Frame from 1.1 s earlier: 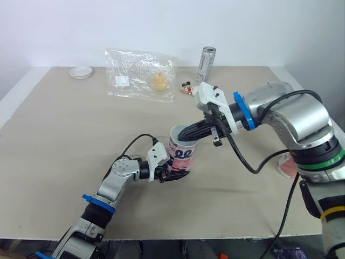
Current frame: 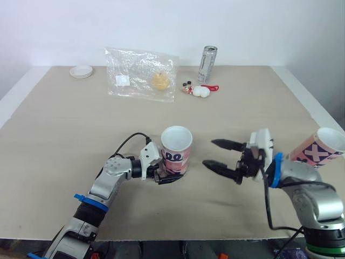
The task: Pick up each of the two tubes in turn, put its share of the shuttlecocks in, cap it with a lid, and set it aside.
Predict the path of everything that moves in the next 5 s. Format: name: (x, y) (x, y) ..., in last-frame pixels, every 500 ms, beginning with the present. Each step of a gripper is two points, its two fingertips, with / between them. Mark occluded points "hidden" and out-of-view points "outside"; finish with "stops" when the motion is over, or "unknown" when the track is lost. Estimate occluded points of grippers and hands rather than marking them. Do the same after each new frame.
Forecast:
pink shuttlecock tube with white lid: (176, 153) (180, 153) (179, 153) (175, 154) (173, 155) (169, 155) (191, 143) (241, 133) (267, 133) (266, 137) (265, 140)
left gripper: (184, 175)/(177, 155) (173, 179)/(168, 155) (164, 182)/(157, 158) (162, 183)/(155, 158) (162, 185)/(154, 160) (162, 183)/(154, 159) (162, 181)/(155, 156) (167, 179)/(159, 154) stops
right gripper: (202, 162)/(211, 141) (187, 178)/(193, 156) (178, 179)/(182, 156) (169, 180)/(175, 156) (159, 179)/(166, 157) (157, 178)/(164, 159) (171, 163)/(182, 147) (213, 145)/(230, 136) (237, 141)/(258, 136) (238, 150)/(259, 146) (239, 164)/(261, 160)

